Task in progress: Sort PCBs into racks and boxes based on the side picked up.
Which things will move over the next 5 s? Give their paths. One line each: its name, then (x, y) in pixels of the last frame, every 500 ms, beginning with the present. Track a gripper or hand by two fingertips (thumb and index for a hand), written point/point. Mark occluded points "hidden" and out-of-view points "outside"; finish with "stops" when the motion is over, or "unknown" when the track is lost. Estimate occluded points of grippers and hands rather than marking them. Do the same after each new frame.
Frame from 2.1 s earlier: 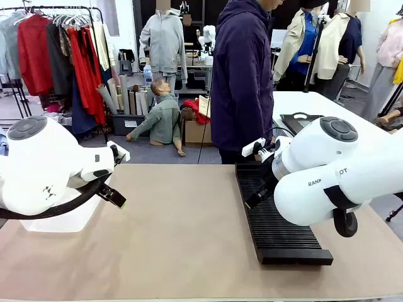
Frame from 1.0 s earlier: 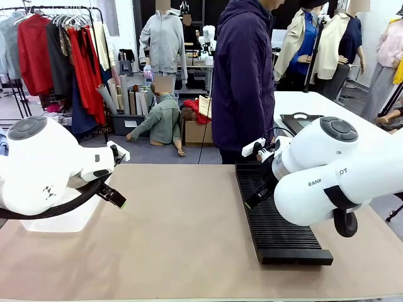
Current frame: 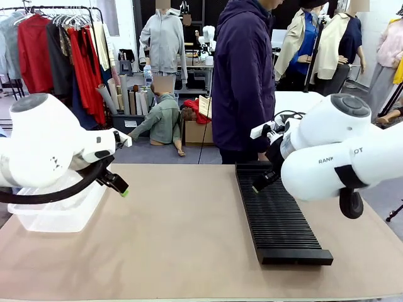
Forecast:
black tray: (309, 125) hidden hidden (292, 117) (266, 121) (222, 131) (194, 141) (190, 144) (194, 145) (189, 148) (188, 148)
green circuit board: hidden hidden hidden (287, 122) (251, 125) (203, 134) (172, 143) (173, 143) (185, 139) (190, 134) (192, 135)
green circuit board: hidden hidden hidden (289, 113) (270, 119) (233, 130) (208, 140) (208, 143) (212, 146) (206, 148) (204, 146)
hand on the left: (268, 159)/(264, 162) outside outside (282, 126)/(281, 131) (232, 123)/(231, 129) (186, 127)/(178, 134) (182, 134)/(154, 141) (182, 138)/(158, 141) (184, 134)/(173, 135) (189, 129)/(179, 131) (191, 129)/(183, 132)
hand on the right: outside outside (295, 108)/(297, 111) (288, 103)/(283, 105) (282, 108)/(279, 113) (254, 120)/(259, 128) (232, 129)/(235, 138) (233, 134)/(235, 143) (238, 138)/(240, 147) (231, 139)/(233, 149) (228, 136)/(231, 145)
robot's left gripper: (125, 194)/(106, 183) (125, 176)/(106, 169) (115, 159)/(104, 163) (73, 140)/(71, 152) (51, 125)/(55, 141) stops
robot's right gripper: (275, 175)/(255, 188) (276, 169)/(254, 175) (280, 161)/(260, 156) (294, 153)/(284, 140) (312, 142)/(313, 123) (317, 143)/(321, 122) stops

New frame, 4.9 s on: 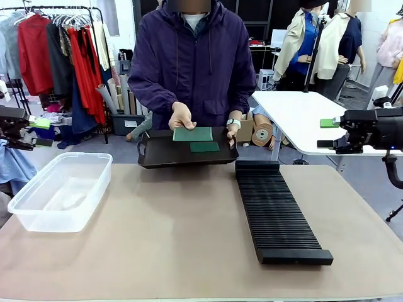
black tray: (188, 148) (187, 148) (186, 150) (187, 152) (193, 152) (194, 151) (195, 151) (194, 151) stops
green circuit board: (193, 134) (189, 137) (190, 142) (191, 146) (194, 150) (196, 150) (199, 150) stops
green circuit board: (205, 147) (203, 146) (201, 148) (203, 151) (210, 152) (212, 151) (212, 152) (211, 152) (210, 152) hidden hidden
hand on the left: (192, 128)/(183, 131) (189, 131)/(180, 133) (190, 135)/(181, 137) (190, 139)/(182, 142) (193, 143)/(186, 145) (196, 142)/(188, 145) stops
hand on the right: (229, 136)/(232, 146) (225, 134)/(229, 143) (225, 137)/(229, 147) (228, 140)/(231, 149) (235, 141)/(237, 150) (237, 141)/(240, 151) (230, 142)/(241, 153) (229, 142)/(239, 152) stops
robot's right gripper: (316, 144)/(320, 124) (316, 144)/(320, 124) (316, 144)/(320, 124) (311, 148)/(314, 128) (287, 152)/(290, 131) (266, 157)/(269, 136) (252, 158)/(255, 139) (239, 156)/(243, 137) (224, 152)/(227, 133) (209, 155)/(209, 135) (206, 153)/(206, 136)

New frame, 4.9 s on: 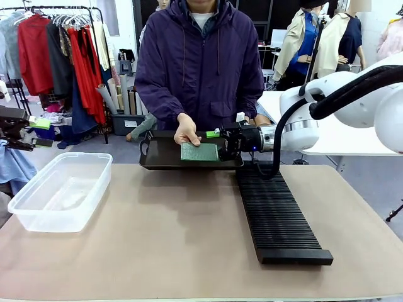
black tray: (191, 150) (192, 150) (193, 151) (194, 151) (193, 152) (191, 152) (185, 151) (181, 149) (178, 150) (180, 150) (182, 150)
hand on the left: (198, 144)/(190, 147) (198, 145)/(190, 147) (198, 145)/(190, 147) (198, 145)/(190, 147) (198, 145)/(190, 147) (177, 142)/(173, 146) (145, 146)/(140, 148) (136, 147)/(130, 149) (133, 147)/(127, 148) (135, 146)/(129, 147) (138, 145)/(132, 147)
hand on the right: (227, 142)/(237, 151) (227, 142)/(238, 151) (228, 142)/(238, 151) (228, 142)/(238, 152) (228, 143)/(238, 152) (226, 142)/(236, 152) (221, 141)/(230, 150) (217, 139)/(226, 149) (214, 140)/(224, 150) (217, 141)/(226, 151) (220, 141)/(229, 152)
robot's right gripper: (206, 154)/(207, 135) (205, 150)/(205, 141) (205, 147)/(205, 147) stops

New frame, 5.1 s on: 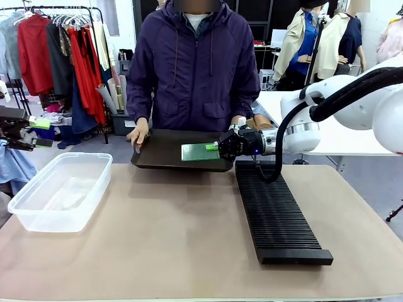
black tray: (183, 150) (182, 149) (180, 149) (178, 149) (177, 149) (178, 149) (176, 149) stops
green circuit board: (200, 152) (217, 153) (237, 155) (256, 158) (265, 162) (266, 167) (265, 169) (264, 171) (264, 172) stops
hand on the left: (139, 145)/(133, 147) (139, 142)/(133, 144) (136, 142)/(131, 145) (132, 142)/(128, 146) (131, 142)/(127, 146) stops
robot's right gripper: (206, 149)/(206, 149) (230, 145)/(230, 145) (254, 142)/(254, 142) (268, 152)/(268, 152) (271, 159)/(271, 159) (272, 164)/(272, 164) (271, 167)/(271, 167) (270, 169)/(270, 169) (271, 169)/(271, 169) (271, 170)/(271, 170) (271, 172)/(272, 172)

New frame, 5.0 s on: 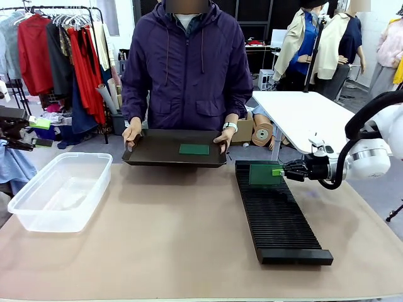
hand on the right: (214, 141)/(222, 152) (215, 141)/(223, 152) (215, 142)/(223, 152) (215, 142)/(223, 153) (214, 142)/(223, 153) (219, 142)/(226, 153) (202, 140)/(211, 152) (185, 144)/(198, 154) (187, 145)/(198, 153) (193, 142)/(201, 148) (198, 143)/(203, 146)

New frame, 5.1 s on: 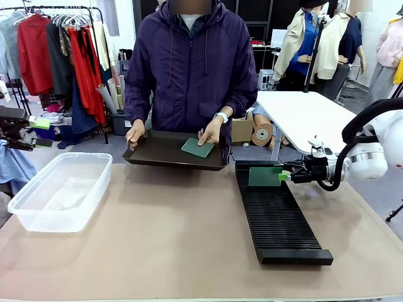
green circuit board: (198, 148) (198, 148) (198, 148) (197, 140) (194, 137) (190, 139) (188, 136) (188, 133) (187, 129) (188, 131) (191, 130)
hand on the left: (133, 142)/(128, 143) (135, 143)/(130, 144) (137, 144)/(132, 146) (139, 143)/(134, 145) (142, 142)/(137, 144) (139, 144)/(133, 147) (135, 145)/(130, 147) (132, 145)/(127, 148) (129, 145)/(123, 148) (127, 147)/(121, 148) (130, 148)/(124, 150)
hand on the right: (199, 144)/(203, 145) (197, 140)/(202, 144) (198, 141)/(202, 144) (196, 133)/(202, 136) (192, 130)/(199, 133) (187, 131)/(195, 133) (185, 128)/(194, 131) (185, 125)/(193, 128) (184, 122)/(192, 125) (186, 124)/(193, 127) (188, 123)/(196, 125)
robot's right gripper: (273, 169)/(278, 176) (273, 169)/(278, 176) (275, 150)/(280, 158) (273, 141)/(282, 141) (274, 145)/(285, 130) (279, 143)/(288, 123) (278, 148)/(286, 125) (278, 148)/(286, 125) (278, 148)/(286, 125) (278, 148)/(286, 125) (264, 145)/(269, 124)

